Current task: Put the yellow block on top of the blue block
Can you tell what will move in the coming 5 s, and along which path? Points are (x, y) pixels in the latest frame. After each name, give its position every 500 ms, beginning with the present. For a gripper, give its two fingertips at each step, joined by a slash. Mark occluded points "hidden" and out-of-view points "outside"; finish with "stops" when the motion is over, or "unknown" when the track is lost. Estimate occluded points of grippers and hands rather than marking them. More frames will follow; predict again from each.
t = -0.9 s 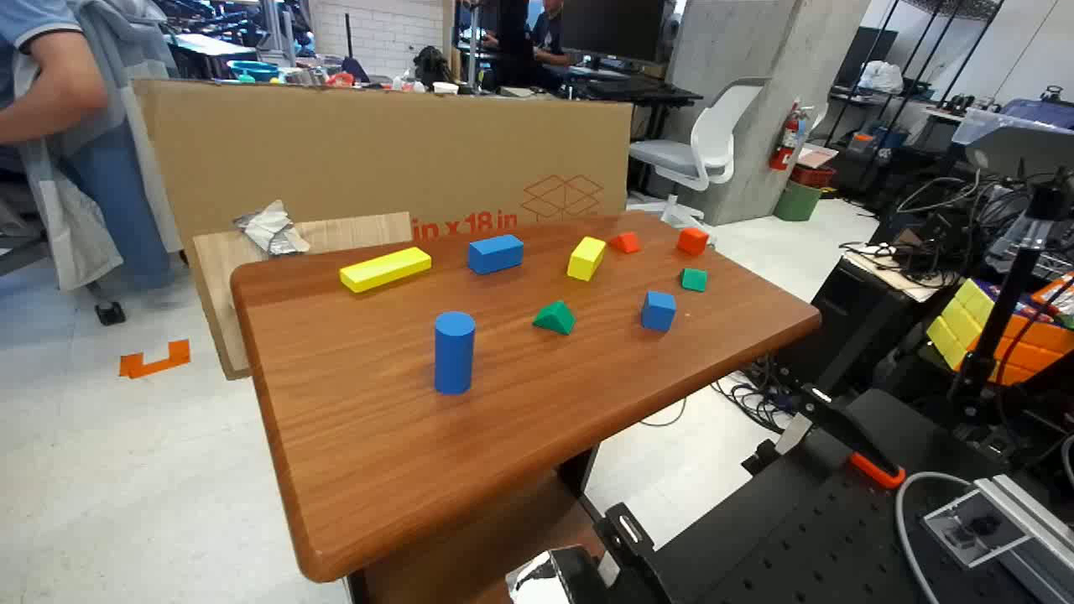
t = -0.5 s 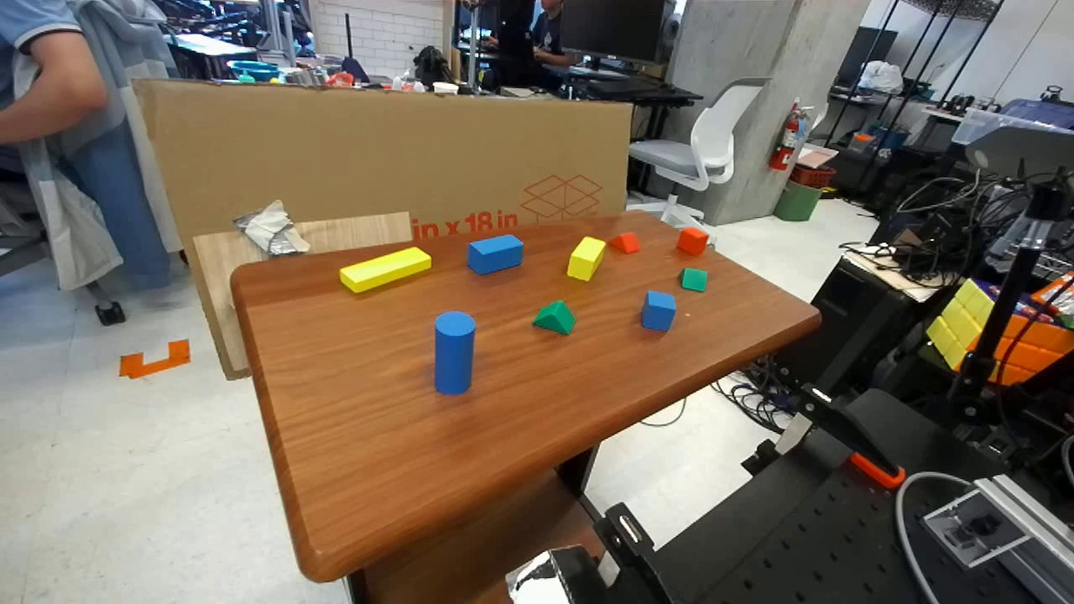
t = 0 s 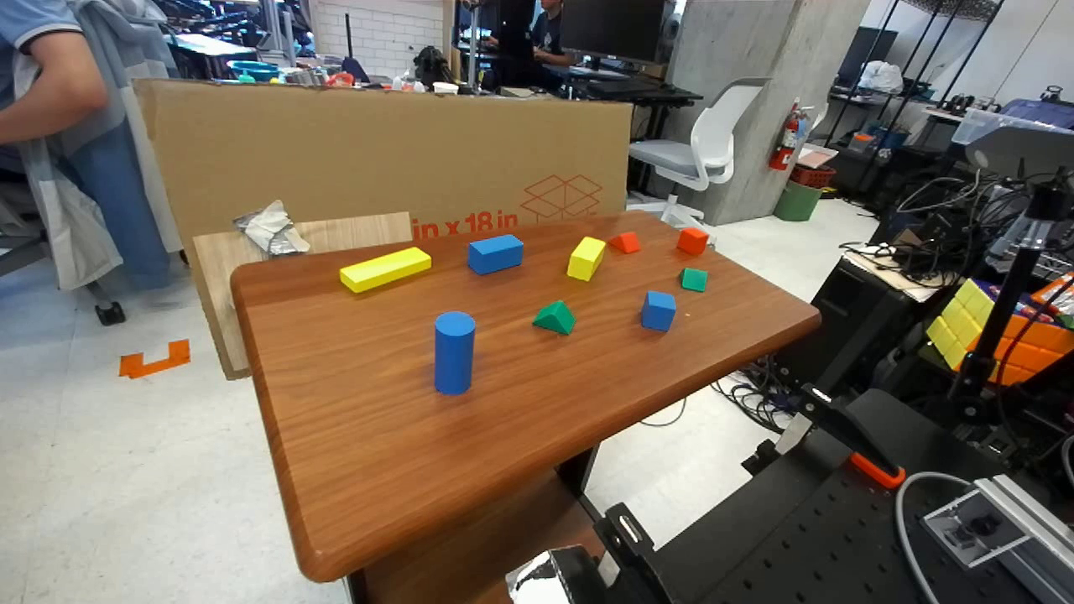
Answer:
gripper: outside outside outside (987, 142)/(854, 164) (751, 177)/(636, 179) (568, 181)/(466, 157) (473, 185)/(392, 153) (428, 217)/(359, 187) (419, 246)/(356, 218) (419, 275)/(357, 249) (412, 276)/(369, 258)

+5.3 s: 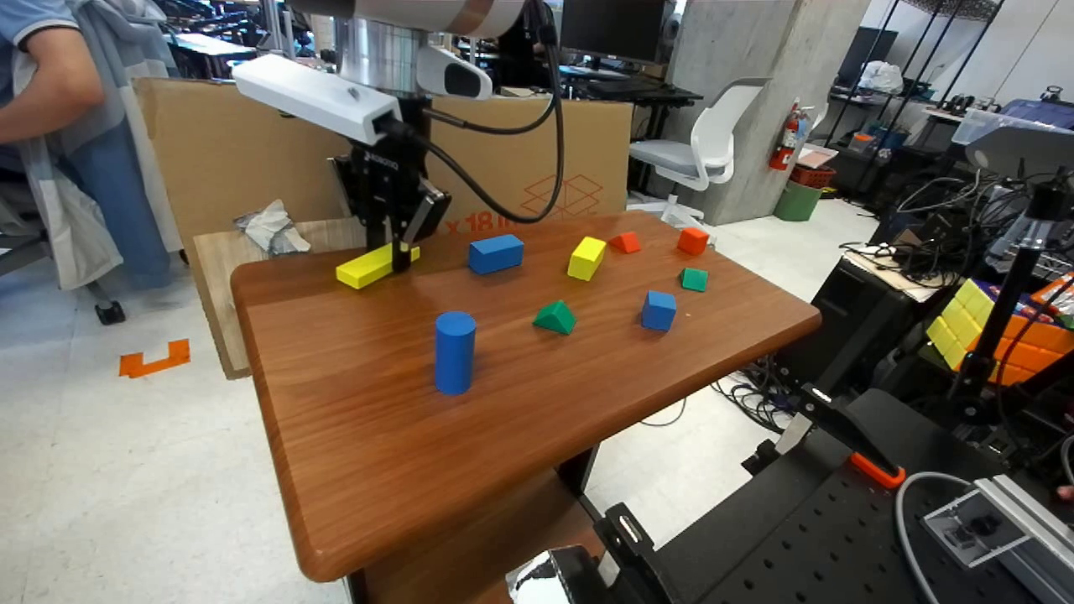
long yellow block: (378, 263) (375, 231) (409, 192) (480, 191) (508, 216) (512, 230) (510, 240) (507, 230) (505, 233) stops
gripper: (401, 266)/(379, 256) (394, 235)/(373, 225) (428, 189)/(408, 178) (503, 199)/(485, 189) (530, 226)/(512, 217) (531, 236)/(513, 227) (529, 247)/(511, 238) (526, 237)/(508, 227) (523, 238)/(505, 228) (517, 239)/(499, 229) (525, 247)/(497, 232)

